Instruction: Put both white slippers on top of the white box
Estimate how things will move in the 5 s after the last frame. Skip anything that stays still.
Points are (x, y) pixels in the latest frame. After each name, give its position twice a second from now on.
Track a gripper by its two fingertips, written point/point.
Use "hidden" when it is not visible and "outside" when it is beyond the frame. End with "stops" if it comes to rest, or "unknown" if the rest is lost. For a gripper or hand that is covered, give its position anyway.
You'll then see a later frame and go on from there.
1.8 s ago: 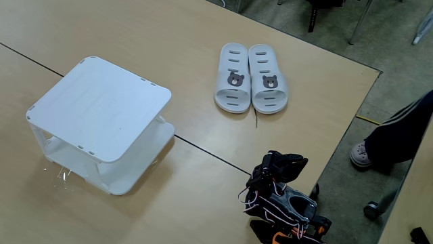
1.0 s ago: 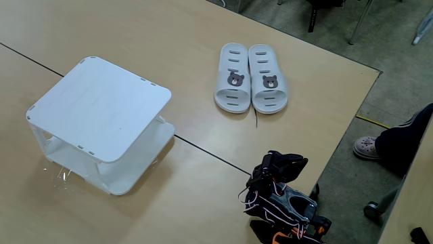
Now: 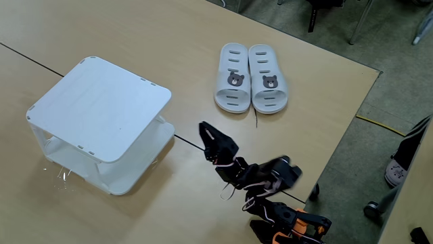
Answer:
white slipper with bear face: (233, 79) (233, 79) (233, 79) (233, 79) (233, 79) (233, 78) (233, 78) (232, 68) (235, 47) (237, 23) (182, 40)
black robot gripper: (204, 121)/(200, 123) (226, 119)/(222, 124) (239, 112)/(235, 121) (237, 99)/(233, 107) (234, 86)/(230, 95) (234, 79)/(230, 88) (235, 72)/(231, 81) (235, 58)/(232, 66) (237, 36)/(235, 43) (241, 14)/(239, 22) (193, 32)/(193, 40)

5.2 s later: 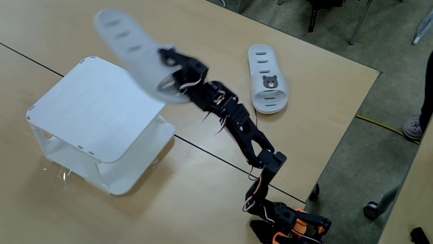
white slipper with bear face: (145, 58) (112, 101) (91, 106) (86, 108) (83, 116) (83, 119) stops
black robot gripper: (159, 49)/(161, 57) (127, 86)/(131, 93) (99, 91)/(105, 98) (92, 95)/(98, 102) (88, 102)/(94, 110) (88, 104)/(96, 120) (89, 107)/(97, 124) (100, 107)/(107, 126) (114, 105)/(120, 128) (150, 111)/(152, 123) (178, 125)/(177, 129)

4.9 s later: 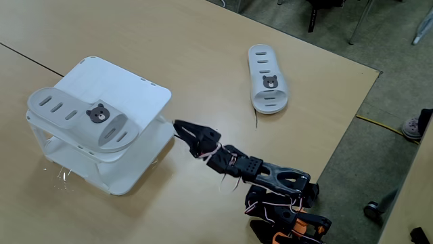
white slipper with bear face: (268, 79) (268, 79) (268, 79) (268, 79) (268, 79) (268, 79) (268, 79) (267, 79) (265, 76) (276, 45) (284, 11)
black robot gripper: (175, 120)/(173, 124) (192, 143)/(191, 147) (258, 139)/(254, 146) (260, 113)/(257, 123) (277, 96)/(271, 106) (273, 87)/(267, 98) (272, 77)/(266, 90) (271, 69)/(266, 82) (267, 72)/(265, 78) (279, 37)/(276, 44) (287, 9)/(284, 18)

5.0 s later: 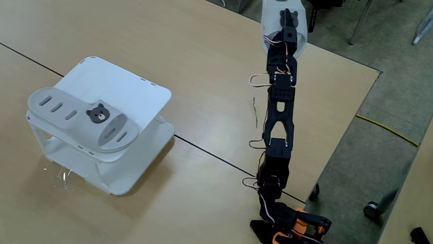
white slipper with bear face: (284, 11) (211, 28) (146, 62) (125, 75) (109, 77) (108, 79) (110, 83) (111, 90) (115, 93) stops
black robot gripper: (287, 9)/(284, 18) (219, 26)/(219, 33) (161, 53)/(163, 60) (142, 64)/(145, 72) (122, 65)/(127, 73) (120, 67)/(124, 75) (120, 71)/(124, 81) (120, 73)/(124, 91) (125, 80)/(129, 97) (131, 82)/(135, 103) (151, 74)/(150, 96)

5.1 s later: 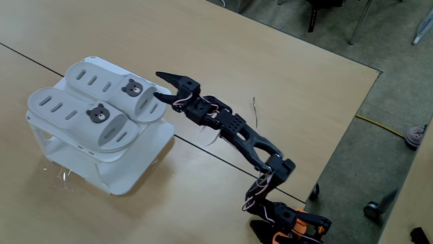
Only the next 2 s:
black robot gripper: (156, 73)/(154, 94) (186, 65)/(182, 72) (251, 105)/(244, 104) (296, 154)/(292, 150) (303, 159)/(299, 157)

